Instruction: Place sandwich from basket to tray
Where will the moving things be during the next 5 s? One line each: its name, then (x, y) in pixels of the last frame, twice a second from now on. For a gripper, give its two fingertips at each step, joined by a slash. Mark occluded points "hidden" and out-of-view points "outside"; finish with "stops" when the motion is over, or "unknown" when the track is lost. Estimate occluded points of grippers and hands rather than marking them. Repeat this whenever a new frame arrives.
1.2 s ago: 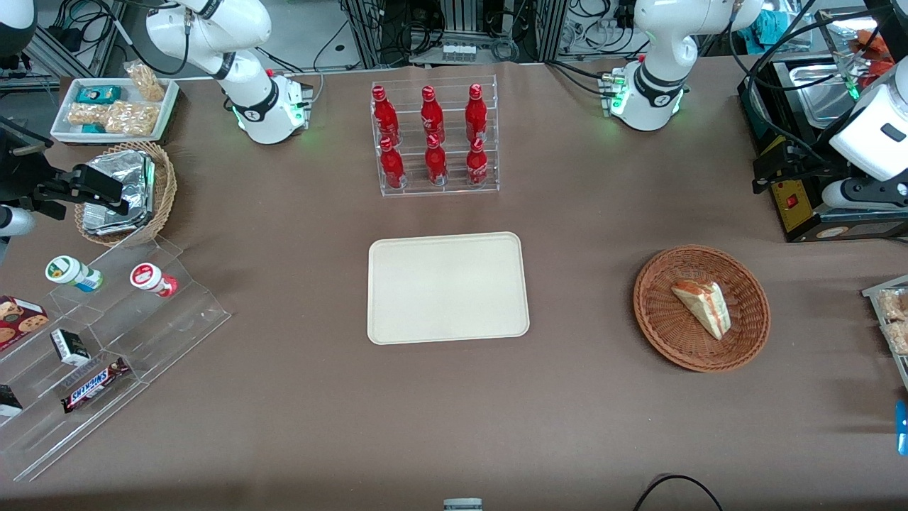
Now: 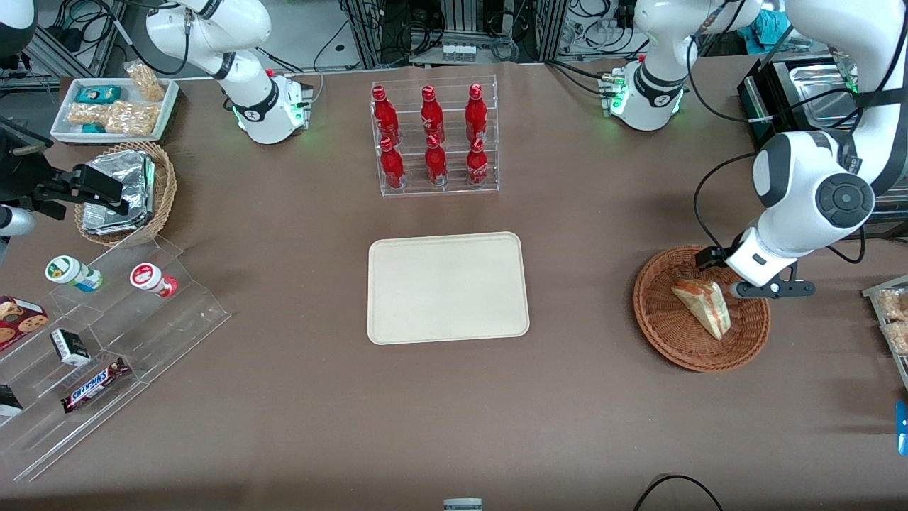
triangular sandwich: (704, 305) (704, 305) (704, 305) (703, 305) (669, 301) (599, 296) (506, 291) (447, 288) stops
right gripper: (724, 282)/(749, 287) (729, 300)/(750, 290) (718, 308)/(732, 294) (706, 311)/(719, 297) (663, 305)/(682, 301) (589, 299)/(610, 299) (496, 294)/(517, 294) (438, 290)/(460, 289) (442, 289)/(466, 284) (496, 295)/(521, 289) (623, 285)/(648, 284)

